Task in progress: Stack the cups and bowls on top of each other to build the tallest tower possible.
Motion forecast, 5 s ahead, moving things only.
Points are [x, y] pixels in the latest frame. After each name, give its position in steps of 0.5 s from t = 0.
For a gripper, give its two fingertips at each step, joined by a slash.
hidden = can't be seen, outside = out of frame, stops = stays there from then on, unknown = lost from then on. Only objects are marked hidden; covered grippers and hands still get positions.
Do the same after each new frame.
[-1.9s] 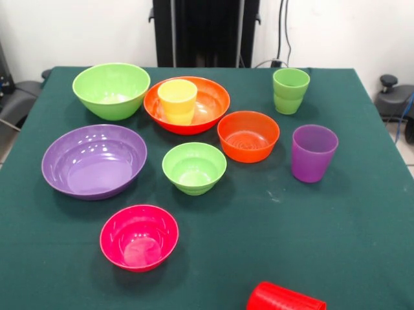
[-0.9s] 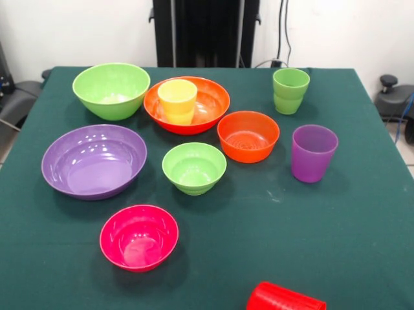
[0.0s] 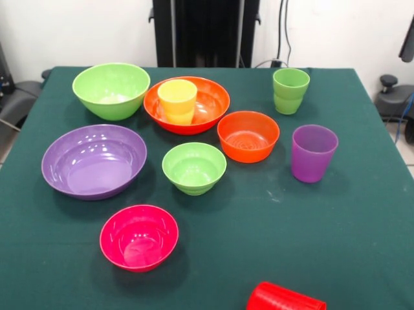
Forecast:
gripper: outside outside/[399, 43] outside/[401, 39] outside/[391, 57] [391, 73]/[358, 63] [354, 74]/[322, 62] [323, 78]/[293, 66] [303, 87]/[273, 74] [285, 91]/[253, 78] [257, 88]/[224, 74] [249, 92]/[216, 79]

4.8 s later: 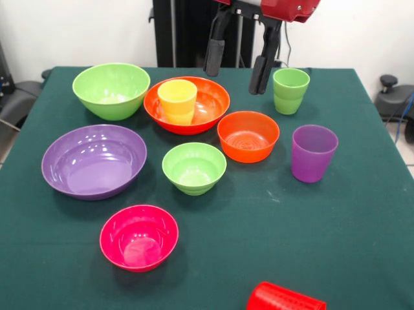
gripper: [249, 91]/[215, 77] [250, 96]/[217, 83] [228, 102]/[196, 88] [197, 108]/[165, 94] [183, 114]/[151, 99] [173, 134]/[139, 119] [138, 147]/[105, 131] [89, 173]/[60, 155] [92, 191]/[63, 173] [92, 190]/[63, 171] [81, 170]/[50, 151]

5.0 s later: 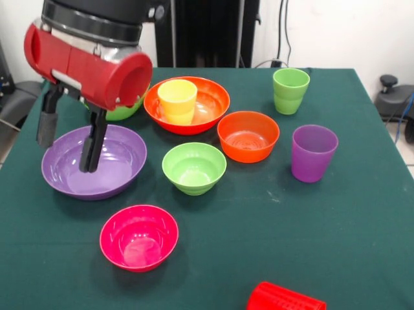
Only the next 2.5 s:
gripper: [81, 170]/[50, 151] [87, 156]/[54, 137] [135, 142]/[101, 125] [162, 130]/[127, 114] [161, 126]/[126, 111] [155, 126]/[121, 110]

